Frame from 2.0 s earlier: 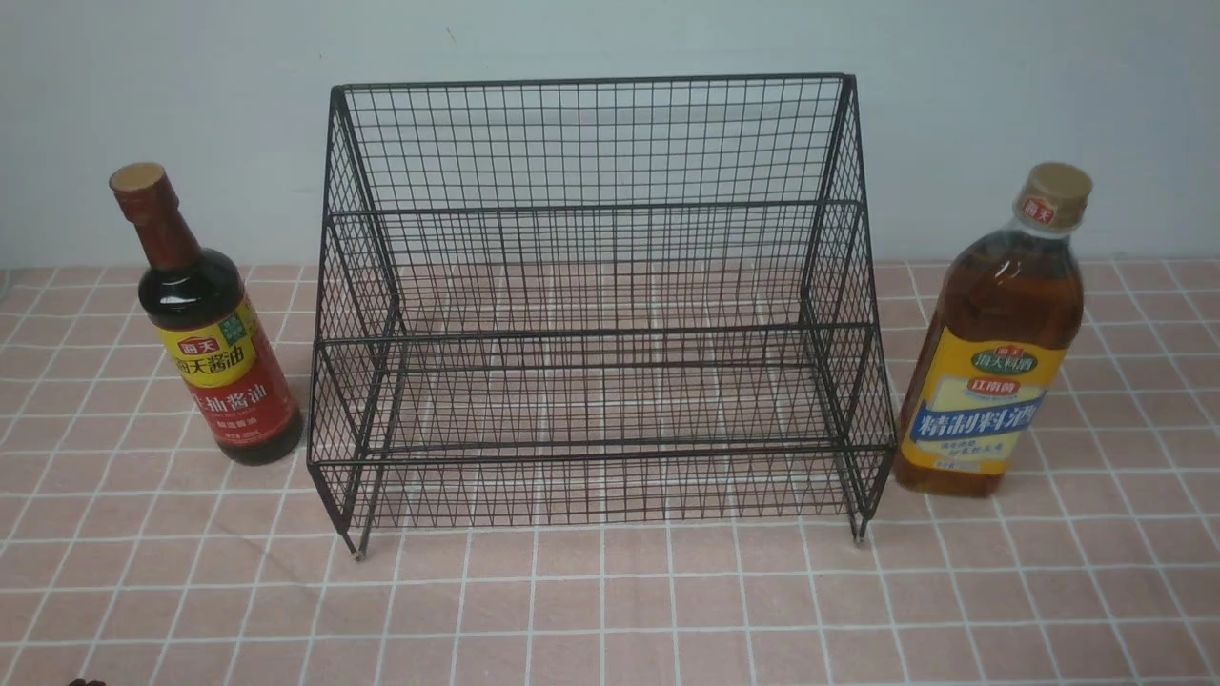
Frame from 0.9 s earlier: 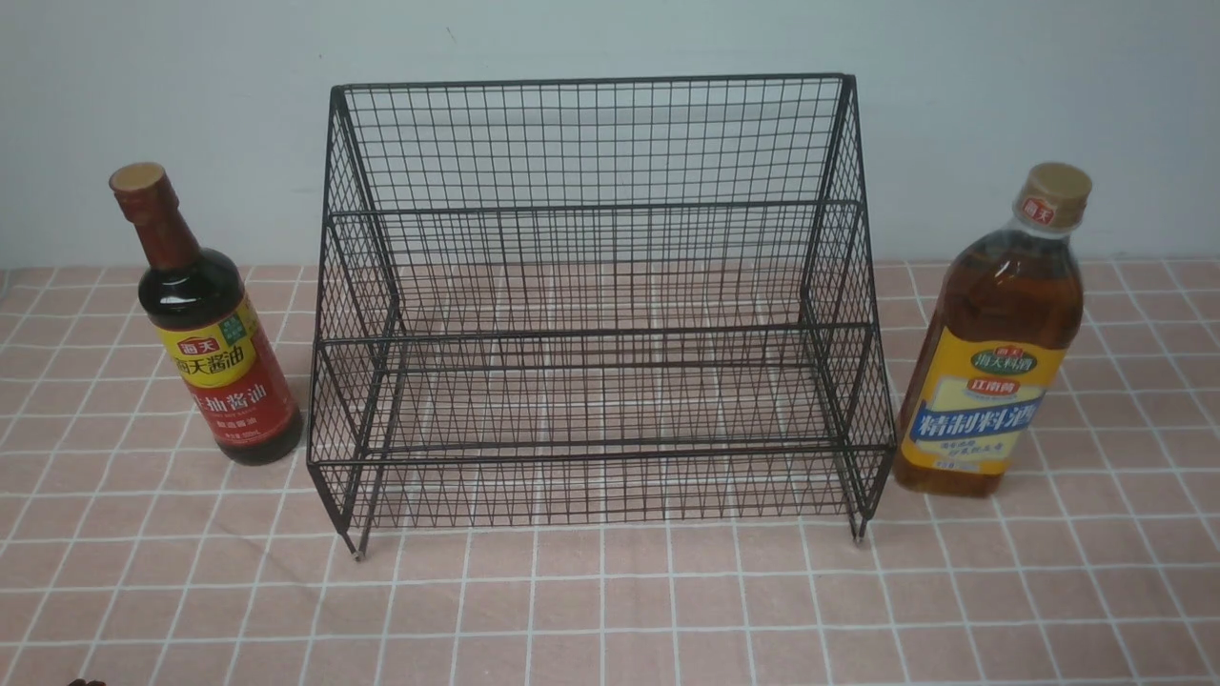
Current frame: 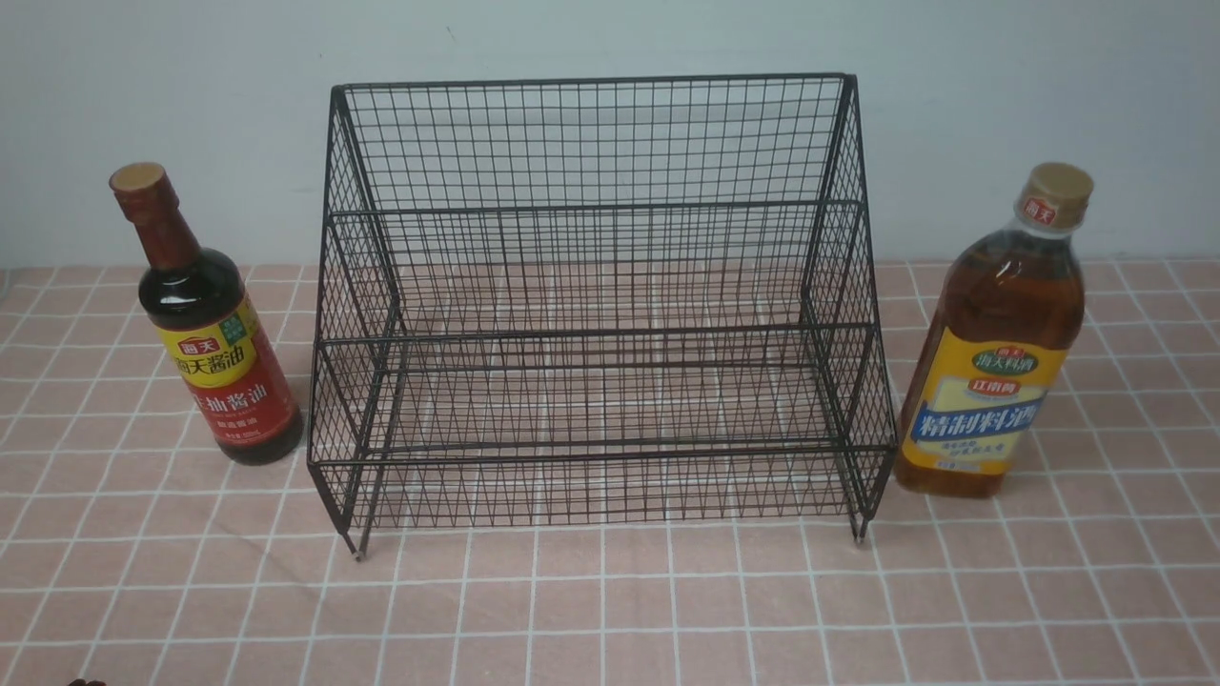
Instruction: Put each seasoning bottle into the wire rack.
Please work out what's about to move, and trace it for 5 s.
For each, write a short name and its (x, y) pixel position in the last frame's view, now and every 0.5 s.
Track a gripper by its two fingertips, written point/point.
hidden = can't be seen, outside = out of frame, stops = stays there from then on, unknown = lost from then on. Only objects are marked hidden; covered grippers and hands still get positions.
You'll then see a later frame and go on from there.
amber cooking wine bottle: (993, 343) (993, 343) (993, 343) (995, 343) (1097, 133) (1004, 102) (856, 130) (790, 163) (771, 207) (735, 223) (713, 246)
robot's right gripper: outside outside (1022, 125)/(1096, 117) (981, 191)/(1027, 187) outside outside outside outside (698, 23)/outside (686, 22)/(721, 14) (683, 60)/(718, 52)

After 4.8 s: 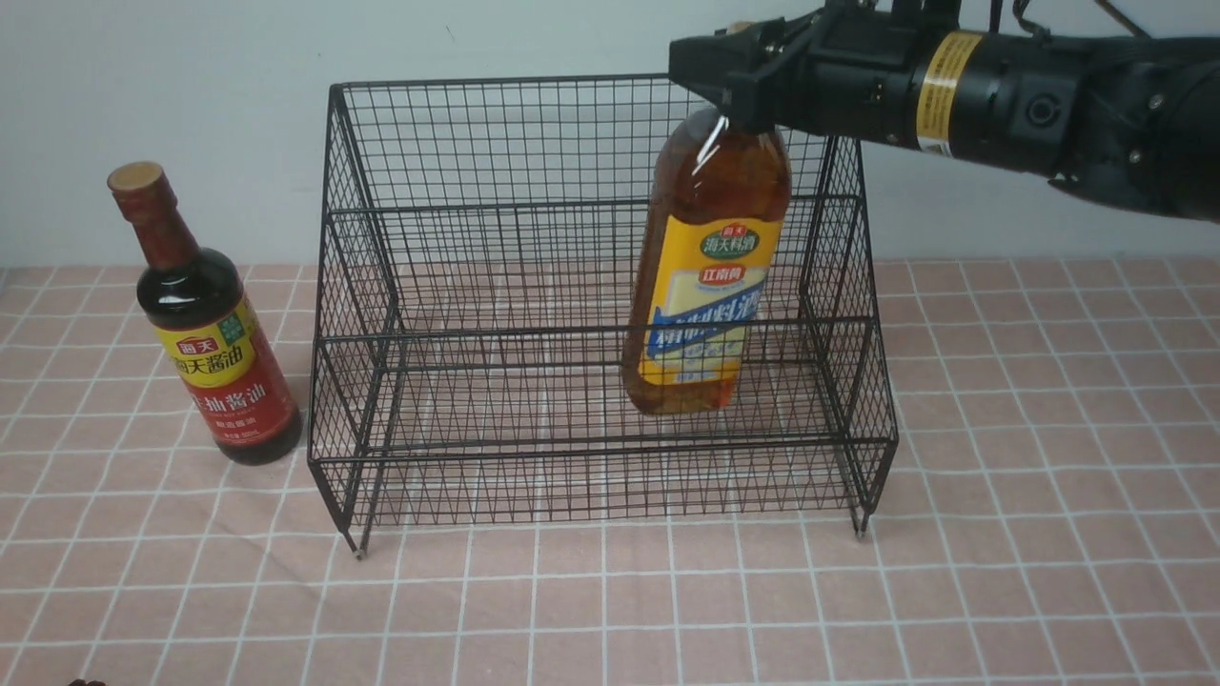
robot's right gripper: (676, 52)/(709, 45) (696, 69)/(732, 59) outside outside outside (1204, 331)/(1205, 331) (1182, 342)/(1183, 341) outside outside outside outside

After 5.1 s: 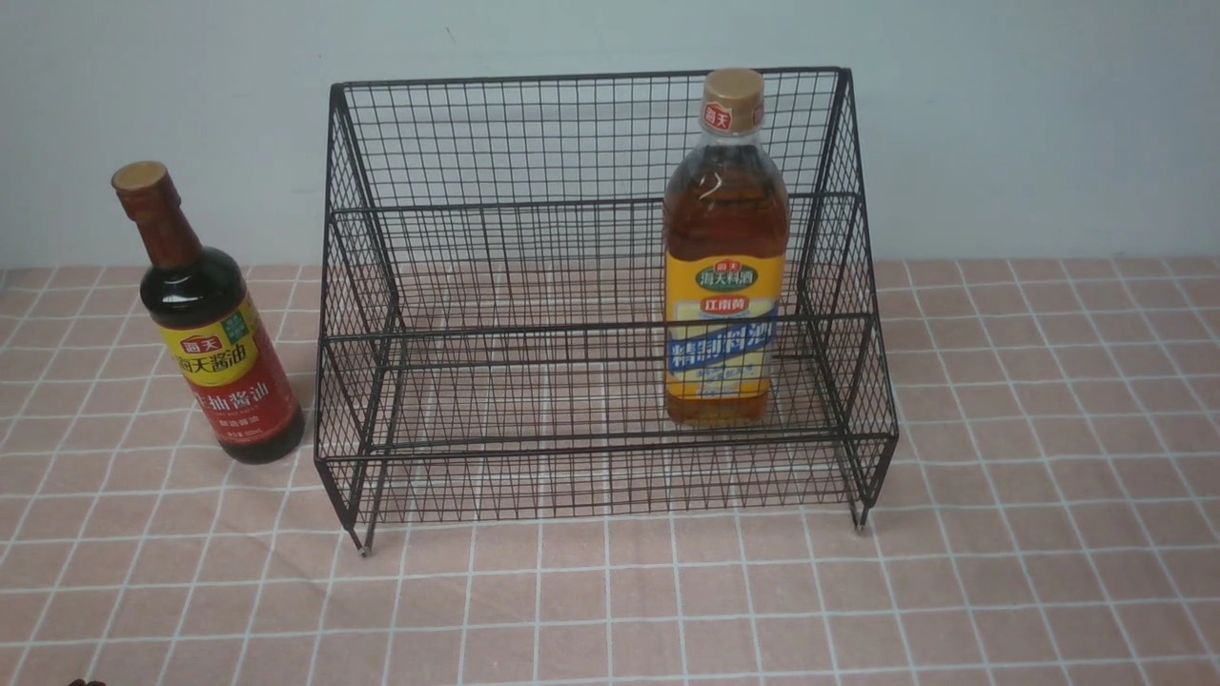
robot's left gripper: outside outside outside outside outside outside outside (34, 129)/(141, 112) (31, 93)/(148, 81) (20, 144)/(129, 124) (43, 119)/(151, 104)

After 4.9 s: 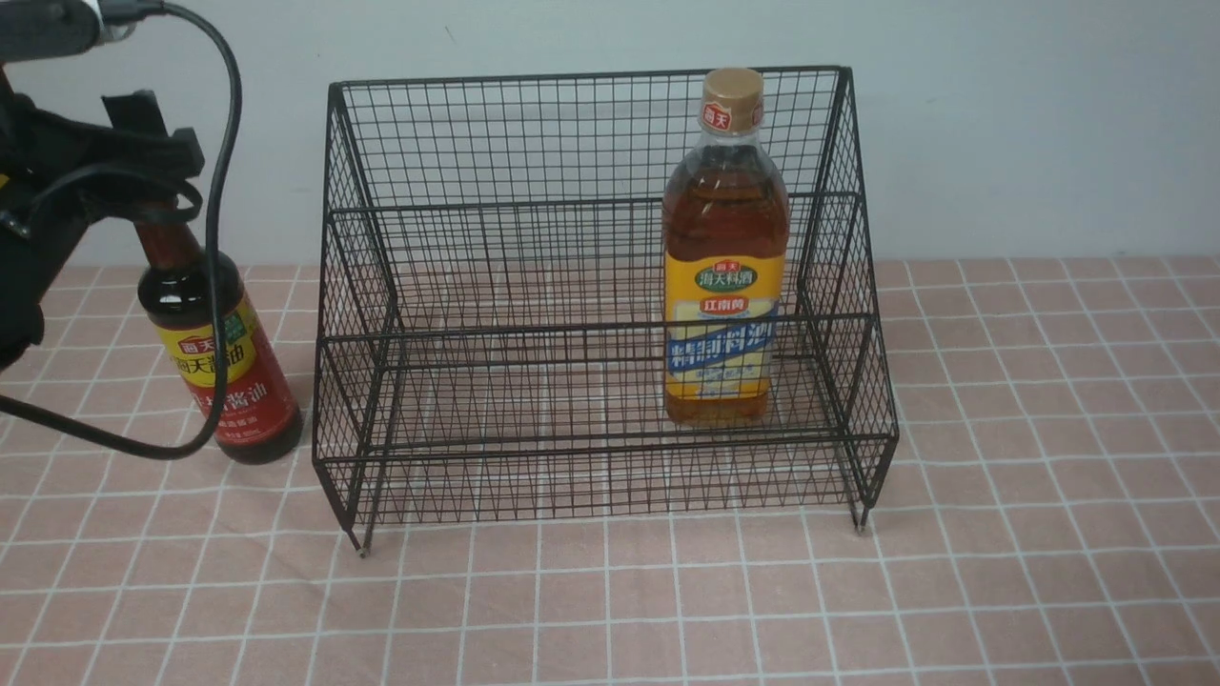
dark soy sauce bottle: (212, 332) (212, 332) (204, 333) (178, 210) (190, 39) (272, 13) (369, 24) (414, 71) (447, 126) (472, 178) (483, 205)
robot's left gripper: (36, 128)/(145, 113) (97, 184)/(196, 172) (149, 220)/(192, 214) (126, 110)/(172, 104) outside outside outside outside outside (486, 39)/(522, 45) (496, 88)/(531, 94)

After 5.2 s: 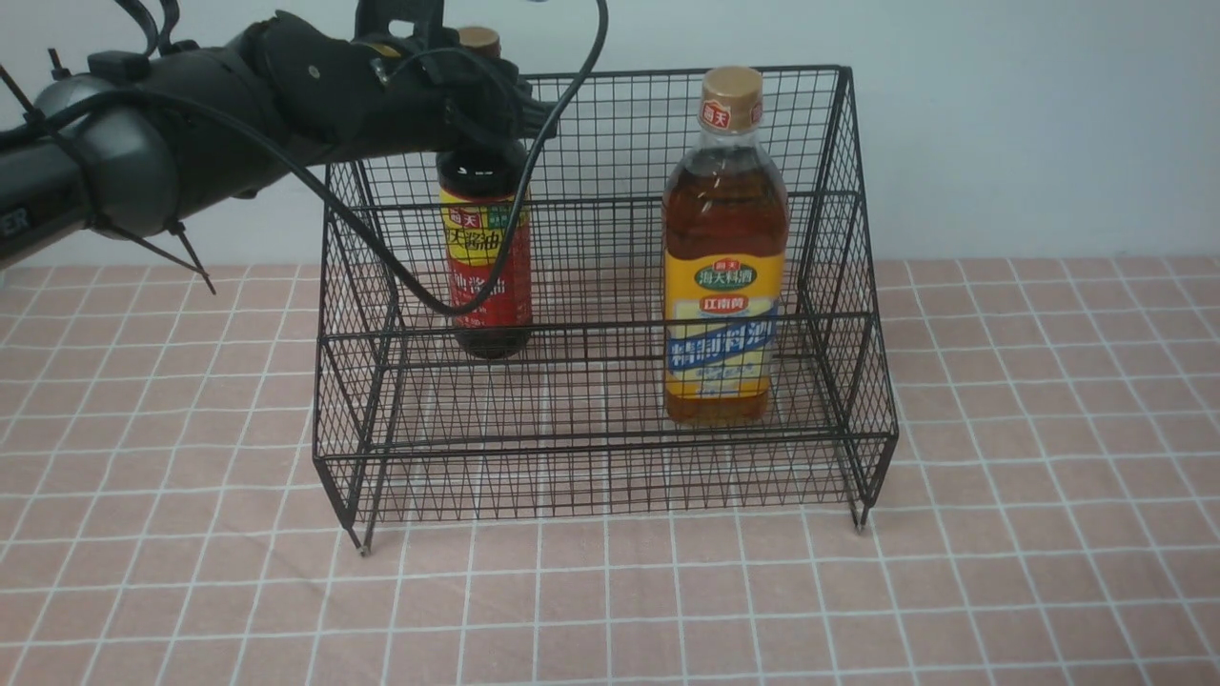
robot's left gripper: (496, 88)/(531, 94) (484, 68)/(542, 78) outside outside (101, 54)/(101, 54) (20, 291)/(20, 291) (10, 311)/(10, 311) (7, 590)/(7, 590) outside stops

